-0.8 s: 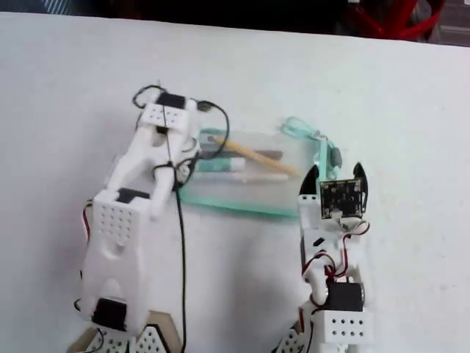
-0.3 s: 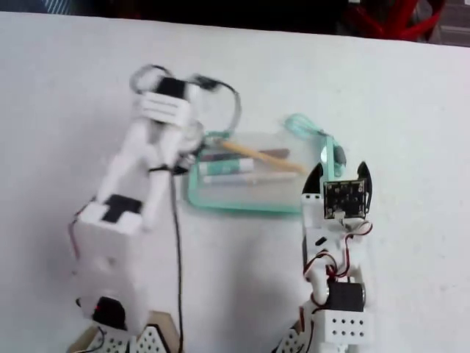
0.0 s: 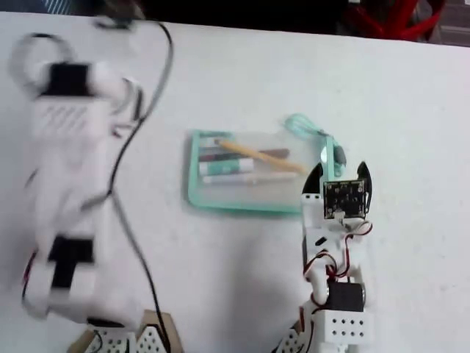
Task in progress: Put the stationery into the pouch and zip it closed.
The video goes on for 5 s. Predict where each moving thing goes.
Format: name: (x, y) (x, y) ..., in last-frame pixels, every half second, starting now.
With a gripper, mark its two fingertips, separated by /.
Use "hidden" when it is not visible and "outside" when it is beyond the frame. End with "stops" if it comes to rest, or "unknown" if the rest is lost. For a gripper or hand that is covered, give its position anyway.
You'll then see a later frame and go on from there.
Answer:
left gripper: (95, 118)/(104, 118) (27, 126)/(33, 124) (26, 240)/(61, 237) (18, 285)/(55, 275) (74, 171)/(100, 170) (100, 205)/(118, 205) (125, 240)/(137, 241) (135, 256)/(143, 257) stops
right gripper: (320, 163)/(363, 162) (322, 174)/(366, 174) (355, 201)/(418, 198) (379, 292)/(455, 295) (341, 182)/(394, 184) (328, 204)/(369, 206) (314, 227)/(343, 228) (309, 238)/(328, 239) (308, 242)/(320, 243) stops

